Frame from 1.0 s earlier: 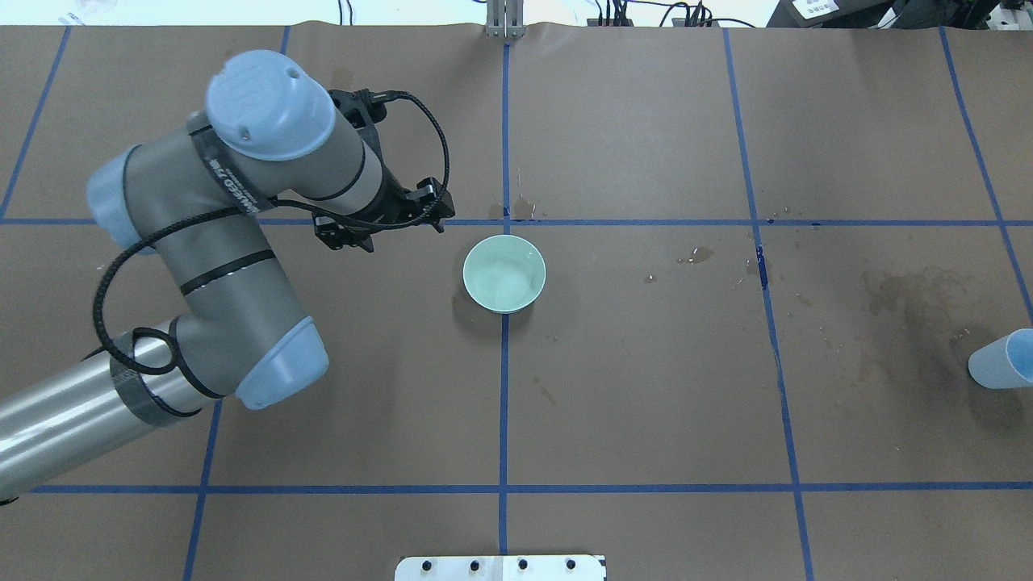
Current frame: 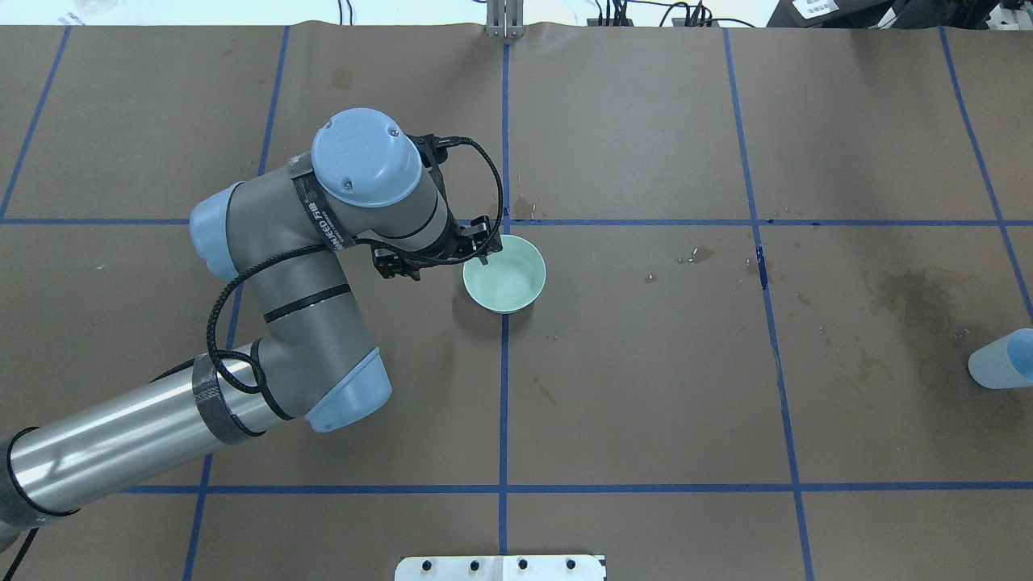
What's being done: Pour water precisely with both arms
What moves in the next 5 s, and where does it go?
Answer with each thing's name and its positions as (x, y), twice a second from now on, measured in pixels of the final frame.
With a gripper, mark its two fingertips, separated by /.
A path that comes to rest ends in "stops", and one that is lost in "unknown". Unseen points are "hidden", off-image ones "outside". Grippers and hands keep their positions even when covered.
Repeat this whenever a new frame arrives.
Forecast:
pale green bowl: (504, 274) (504, 274) (503, 274) (503, 272) (502, 271) (499, 248) (415, 219) (275, 269) (197, 276) (130, 276) (54, 290)
robot's left gripper: (420, 271)/(481, 257) (427, 275)/(487, 261) (437, 277)/(493, 265) (444, 279)/(481, 272) (464, 276)/(467, 276) (464, 258)/(465, 258) (380, 225)/(381, 225) (231, 274)/(233, 274) (151, 289)/(152, 289) (90, 282)/(91, 282) outside

